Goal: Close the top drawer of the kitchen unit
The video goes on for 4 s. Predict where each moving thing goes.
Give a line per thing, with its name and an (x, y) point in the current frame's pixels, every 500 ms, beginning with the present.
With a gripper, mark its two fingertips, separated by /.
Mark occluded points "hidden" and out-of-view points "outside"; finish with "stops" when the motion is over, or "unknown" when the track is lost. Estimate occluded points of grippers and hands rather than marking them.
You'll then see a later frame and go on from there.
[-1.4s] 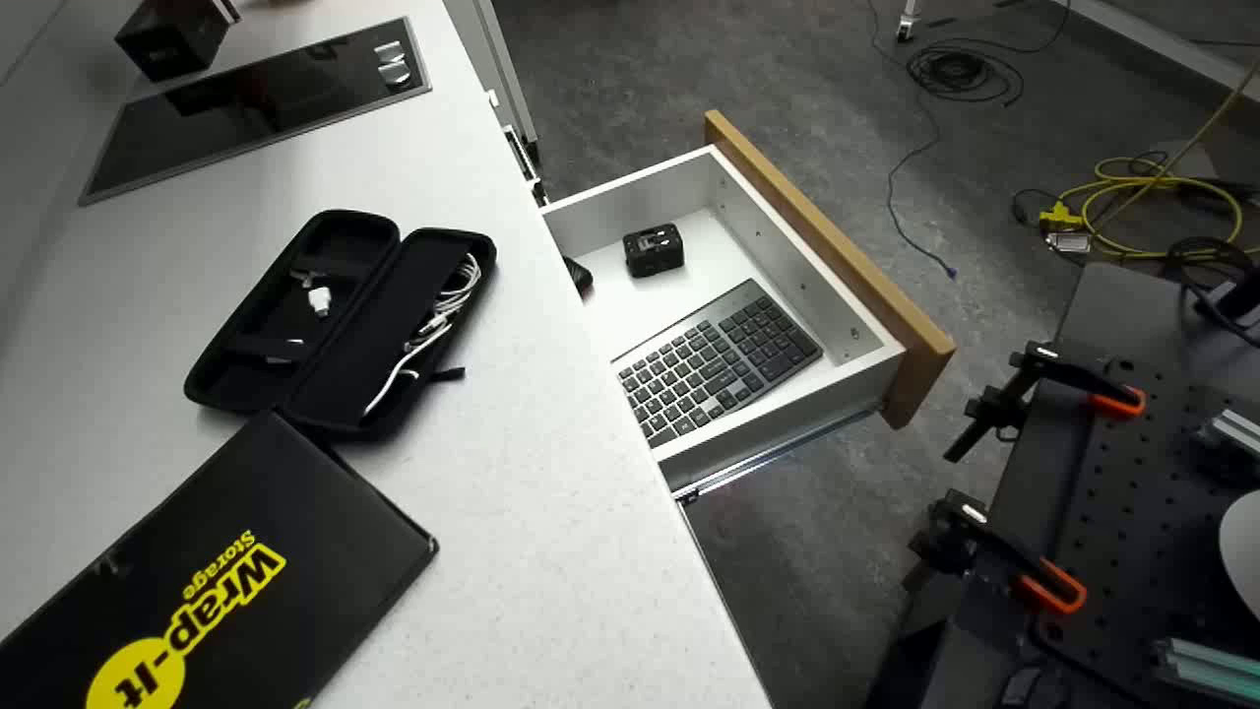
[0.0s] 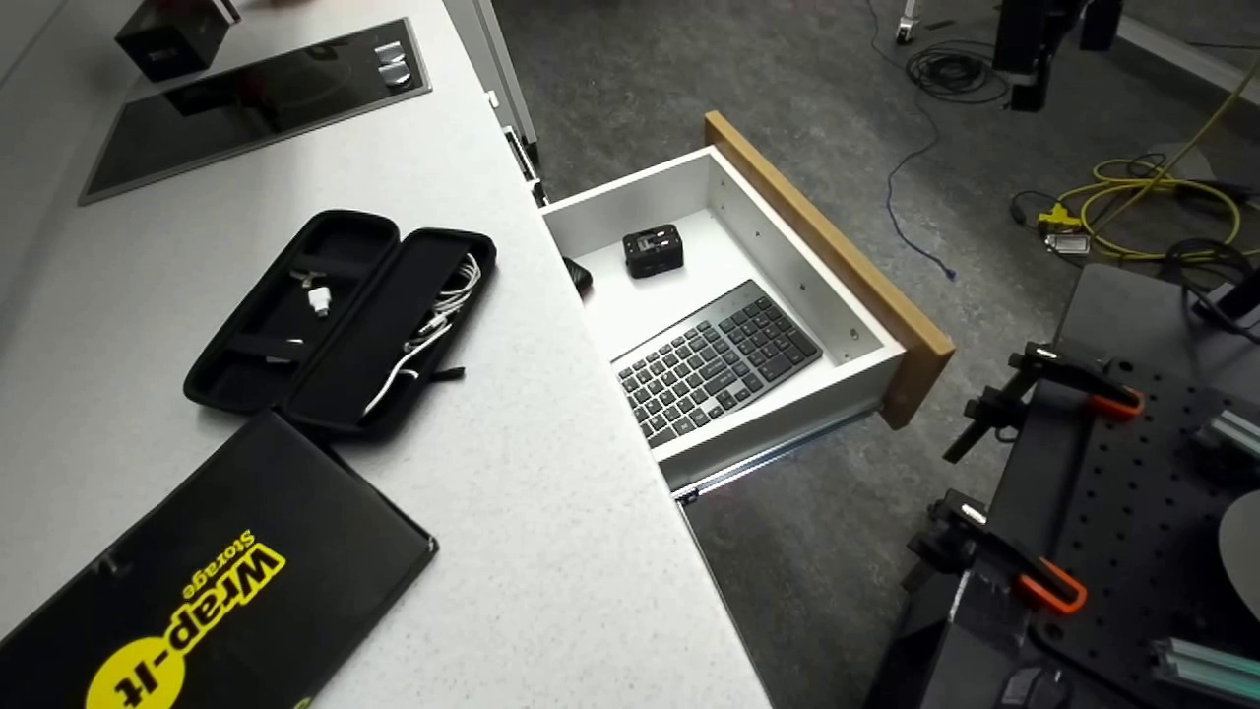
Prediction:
white drawer with wooden front: (724, 307) (724, 307) (720, 309) (702, 316) (621, 347) (559, 373) (547, 378) (525, 388) (496, 400)
grey keyboard: (699, 368) (699, 368) (695, 370) (678, 377) (601, 410) (541, 436) (530, 441) (530, 441) hidden
black power adapter: (654, 250) (654, 250) (650, 252) (635, 257) (570, 282) hidden hidden hidden hidden
black two-finger robot gripper: (1024, 106)/(1095, 47) (976, 147)/(1051, 90) (880, 209)/(955, 162) (823, 240)/(896, 201) (739, 277)/(808, 239) (699, 294)/(767, 255) (688, 303)/(753, 267) (654, 312)/(719, 281) (614, 319)/(681, 289)

